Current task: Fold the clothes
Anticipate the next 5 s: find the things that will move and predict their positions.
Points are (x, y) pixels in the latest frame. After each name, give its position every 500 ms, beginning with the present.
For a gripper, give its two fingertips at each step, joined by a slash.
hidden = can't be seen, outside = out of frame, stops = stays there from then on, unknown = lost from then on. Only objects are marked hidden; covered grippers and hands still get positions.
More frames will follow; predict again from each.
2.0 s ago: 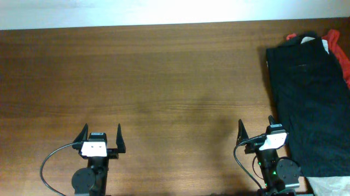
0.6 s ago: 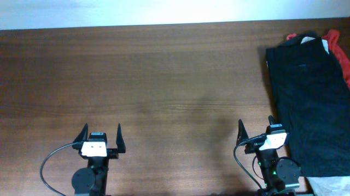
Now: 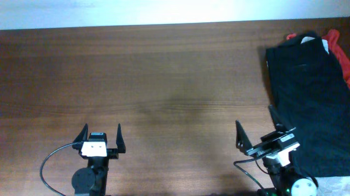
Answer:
black shorts: (314, 108) (314, 108) (314, 108) (314, 108) (314, 107) (237, 96) (170, 94) (166, 95) (166, 94) (171, 91) (182, 84)
robot's right gripper: (238, 121)/(269, 107) (248, 33)/(277, 26) (263, 64)/(282, 56) (265, 70)/(279, 64) (275, 63)/(275, 63) (202, 31)/(203, 31) (135, 66)/(158, 59) (220, 90)/(244, 96) (209, 113)/(230, 115) (231, 95)/(231, 95) (211, 54)/(235, 56)

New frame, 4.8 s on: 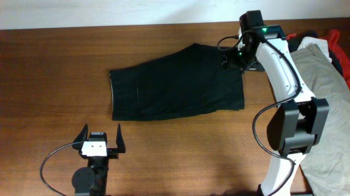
black shorts: (182, 84) (182, 84) (182, 84) (182, 84) (178, 84) (159, 84) (140, 84) (131, 82) (158, 76) (167, 82) (168, 83)
robot's left gripper: (85, 125)/(116, 124) (85, 125)/(116, 124) (89, 95)/(122, 100) (95, 79)/(119, 74) (107, 95)/(125, 85) (117, 94)/(130, 88) (97, 103)/(97, 103) (81, 68)/(81, 68) (147, 56)/(148, 56) (166, 69)/(166, 69) (172, 74)/(176, 74)
robot's right gripper: (224, 65)/(249, 67) (269, 49)/(294, 58) stops

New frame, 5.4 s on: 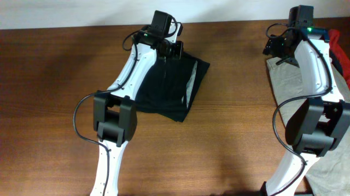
black shorts: (168, 83) (173, 82) (174, 82) (185, 94) (185, 94) (179, 90) (119, 89) (47, 78) (59, 55) (59, 54) (58, 52)
robot's left gripper: (180, 51)/(181, 51) (201, 69)/(201, 69) (179, 99)/(179, 99) (207, 111)/(207, 111) (132, 81)/(156, 77) (153, 90)/(166, 88) (85, 80)/(85, 80) (48, 94)/(49, 93) (46, 77)/(49, 72) (46, 72)/(48, 68) (37, 75)/(42, 66)

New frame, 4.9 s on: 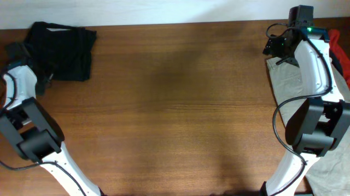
robot's left gripper: (42, 87)/(53, 69) (50, 82)/(50, 82) (46, 72)/(46, 72) (43, 61)/(47, 54) (48, 110)/(78, 95) (73, 115)/(104, 109) (90, 119)/(121, 123) (82, 126)/(112, 122) stops
robot's right gripper: (270, 49)/(295, 59) (270, 49)/(295, 59) (270, 49)/(295, 59) (270, 49)/(295, 59) (270, 49)/(295, 59) (270, 49)/(295, 59) (270, 49)/(295, 59) (270, 49)/(295, 59) (270, 49)/(295, 59) (242, 20)/(276, 26) (243, 74)/(274, 77)

